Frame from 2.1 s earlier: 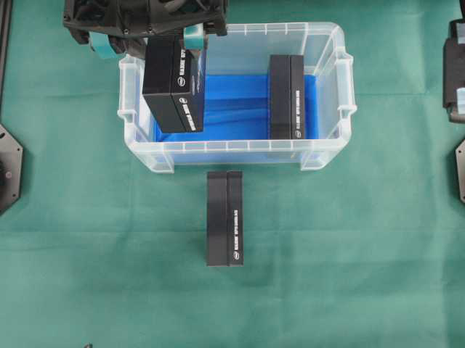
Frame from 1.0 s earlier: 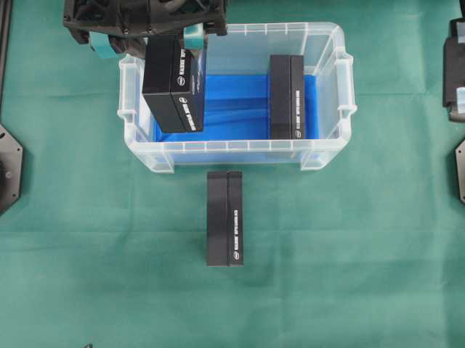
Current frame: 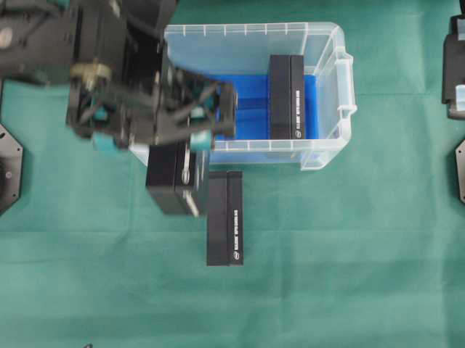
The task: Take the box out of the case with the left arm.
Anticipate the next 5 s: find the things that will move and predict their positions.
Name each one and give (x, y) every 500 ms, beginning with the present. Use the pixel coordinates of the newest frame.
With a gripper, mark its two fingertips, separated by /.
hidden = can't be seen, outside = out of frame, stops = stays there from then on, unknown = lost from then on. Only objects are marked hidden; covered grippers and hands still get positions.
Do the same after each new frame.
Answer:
black RealSense camera box: (177, 159) (171, 182) (165, 203) (158, 219) (161, 223) (164, 229) stops
robot's left gripper: (156, 128)/(199, 128) (146, 182)/(190, 182) (142, 199)/(184, 198) (141, 212)/(176, 214) (146, 216)/(178, 218) (135, 216)/(187, 218) (141, 217)/(192, 219) (145, 204)/(200, 203) (136, 183)/(195, 183) (107, 188)/(165, 191) (32, 176)/(88, 181)

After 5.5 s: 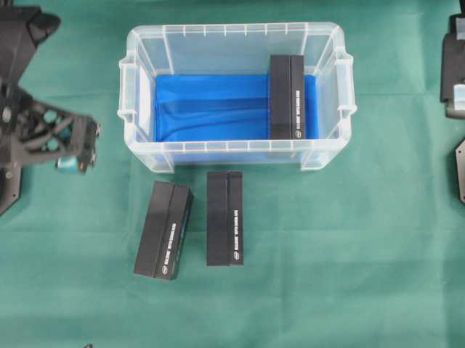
robot's left gripper: (39, 145)/(95, 148) (26, 83)/(81, 84) (28, 80)/(83, 81) (74, 70)/(130, 71) (176, 61)/(233, 65) (253, 70)/(309, 78) (277, 79)/(331, 84) (276, 75)/(331, 78) (276, 75)/(331, 79) (276, 75)/(330, 79) (274, 76)/(327, 80)

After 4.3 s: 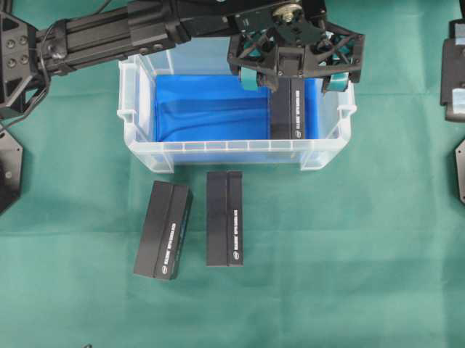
black RealSense camera box: (286, 102) (286, 102) (286, 102) (286, 102) (286, 102) (286, 102) (286, 102) (284, 102) (282, 101) (284, 95) (295, 79)
robot's left gripper: (276, 75)/(331, 79) (275, 76)/(329, 80) (273, 79)/(325, 83) (262, 86)/(310, 88) (262, 88)/(310, 90) (267, 87)/(315, 88) (266, 92)/(313, 94) (272, 95)/(304, 96) (272, 95)/(304, 95) (270, 85)/(303, 86) (281, 55)/(320, 52)

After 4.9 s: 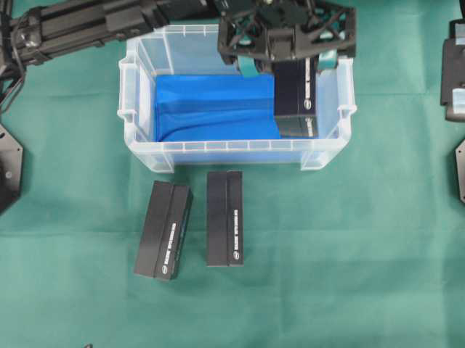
black RealSense camera box: (295, 81) (297, 71) (297, 71) (296, 71) (297, 71) (297, 72) (299, 124) (300, 180) (300, 216) (296, 216) (296, 216)
robot's left gripper: (281, 59)/(320, 57) (280, 42)/(322, 39) (280, 41)/(322, 39) (280, 42)/(322, 39) (280, 41)/(322, 38) (280, 43)/(322, 40) (288, 98)/(332, 97) (287, 191)/(332, 191) (282, 201)/(326, 202) stops

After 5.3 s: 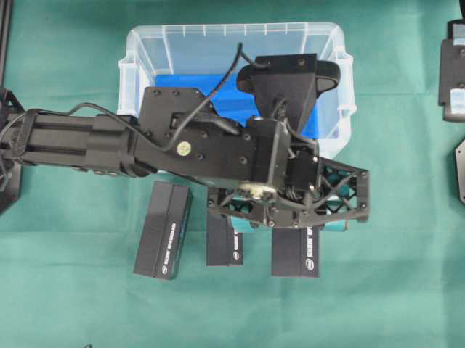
black RealSense camera box: (295, 216) (285, 219) (276, 222) (274, 223) (281, 225) (329, 232) stops
robot's left gripper: (278, 202)/(322, 203) (271, 206)/(310, 207) (258, 215)/(292, 214) (261, 216)/(294, 215) (258, 215)/(306, 216) (258, 215)/(306, 216) (263, 210)/(315, 209) (264, 204)/(319, 204) (243, 203)/(299, 205) (148, 193)/(202, 196) (54, 183)/(104, 188)

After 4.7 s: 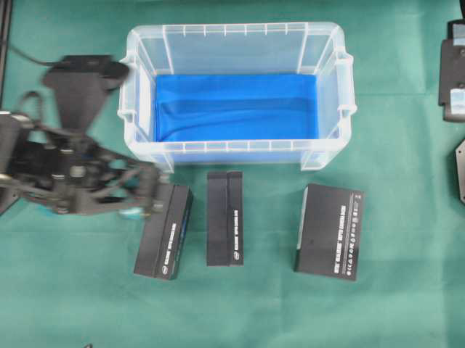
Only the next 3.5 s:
robot's left gripper: (106, 191)/(159, 195) (42, 180)/(90, 184) (46, 150)/(94, 152) (38, 103)/(87, 103) (36, 98)/(85, 96) stops
robot's right gripper: (462, 100)/(463, 96) (461, 100)/(462, 97) (460, 101)/(460, 97) (459, 101)/(459, 97) (459, 101)/(460, 97) outside outside outside

